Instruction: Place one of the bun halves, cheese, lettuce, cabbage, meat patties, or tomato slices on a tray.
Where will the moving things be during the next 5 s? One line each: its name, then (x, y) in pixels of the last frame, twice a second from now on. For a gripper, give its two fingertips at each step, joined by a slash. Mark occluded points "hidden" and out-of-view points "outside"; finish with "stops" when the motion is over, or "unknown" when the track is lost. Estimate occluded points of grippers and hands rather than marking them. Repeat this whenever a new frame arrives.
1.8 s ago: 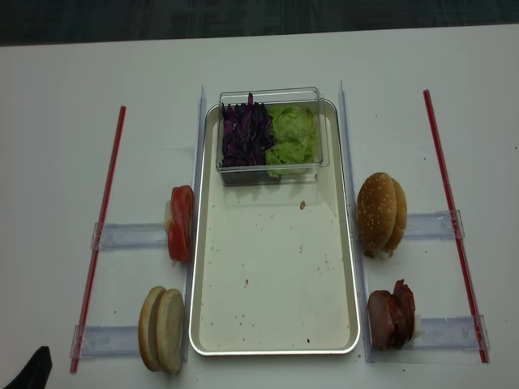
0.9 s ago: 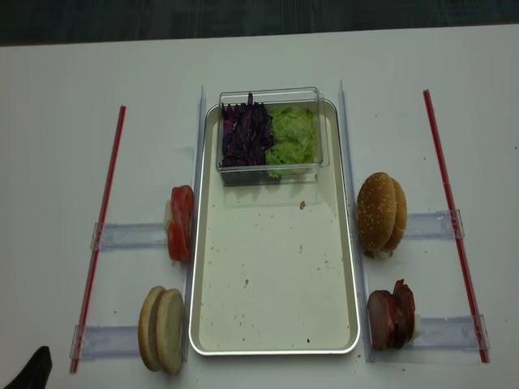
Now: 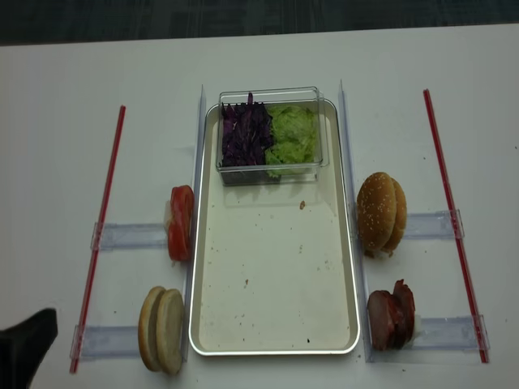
black gripper: (49, 310)/(55, 311) (97, 253)/(101, 257) (114, 265)/(120, 268) (117, 277)/(125, 277) (121, 288)/(130, 289) (147, 310)/(159, 314) (166, 337)/(187, 344) (175, 355)/(198, 363) (174, 348)/(202, 358) (167, 337)/(200, 343) (150, 340)/(201, 344)

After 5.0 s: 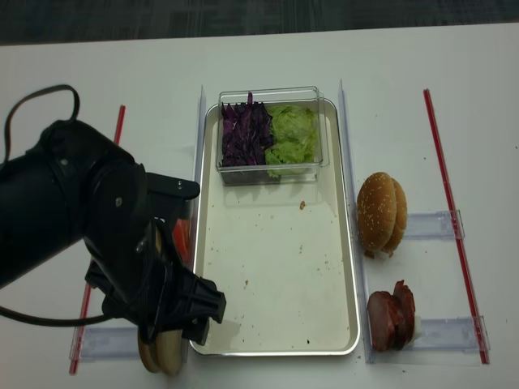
black gripper: (150, 340)/(201, 344) (151, 340)/(205, 344) (154, 338)/(207, 344) (161, 335)/(204, 346) (162, 335)/(200, 345) (164, 334)/(195, 345) (165, 333)/(188, 339) (164, 332)/(181, 335) (162, 331)/(177, 333) (161, 331)/(176, 333) (161, 326)/(176, 327)

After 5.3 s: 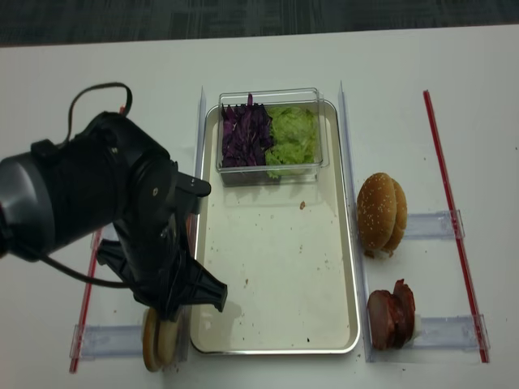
plain bun half: (169, 324) (186, 312) (203, 299) (220, 287) (237, 273) (253, 259) (262, 261) (266, 270) (269, 266) stops
black gripper: (161, 319)/(176, 321) (177, 305)/(190, 308) (192, 291)/(204, 295) (208, 277)/(219, 281) (224, 264)/(234, 266) (241, 251)/(248, 251) (249, 254)/(257, 254) (252, 262)/(260, 262) (255, 259)/(263, 258) (256, 258)/(264, 257) (257, 262)/(266, 261)

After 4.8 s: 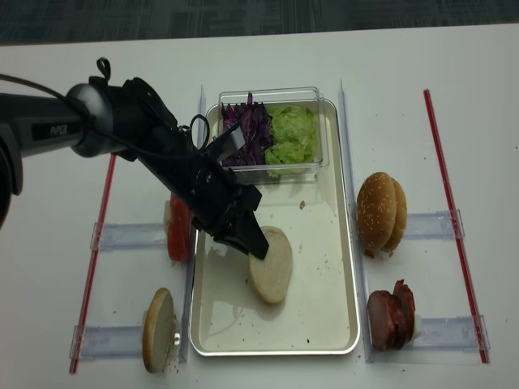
plain bun half: (270, 265) (271, 273) (270, 271) (269, 270) (271, 273) (273, 274) stops
black gripper: (256, 258)/(264, 257) (258, 266)/(267, 266) (254, 261)/(268, 261) (248, 256)/(269, 257) (248, 254)/(272, 255) (249, 248)/(273, 249) (249, 239)/(273, 241) (230, 200)/(259, 203) (192, 155)/(225, 162) (149, 131)/(187, 143) (95, 121)/(146, 129)

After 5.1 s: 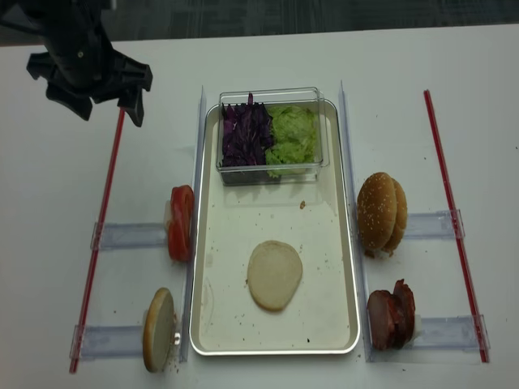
black gripper: (86, 120)/(139, 126) (83, 119)/(138, 126) (57, 76)/(119, 83) outside outside outside (43, 328)/(63, 335) (24, 334)/(76, 354) (13, 335)/(84, 361) (15, 329)/(86, 354) (25, 335)/(82, 355)

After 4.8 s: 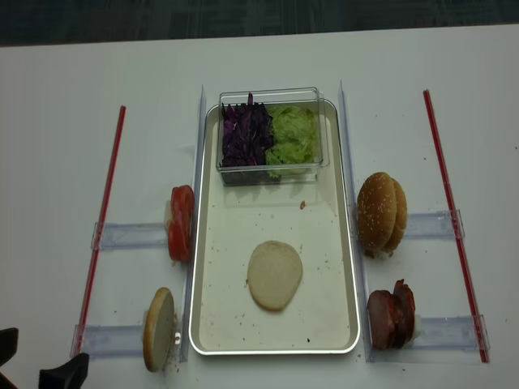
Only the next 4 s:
black gripper: (15, 329)/(86, 354) (39, 344)/(76, 357) (61, 358)/(66, 360) stops

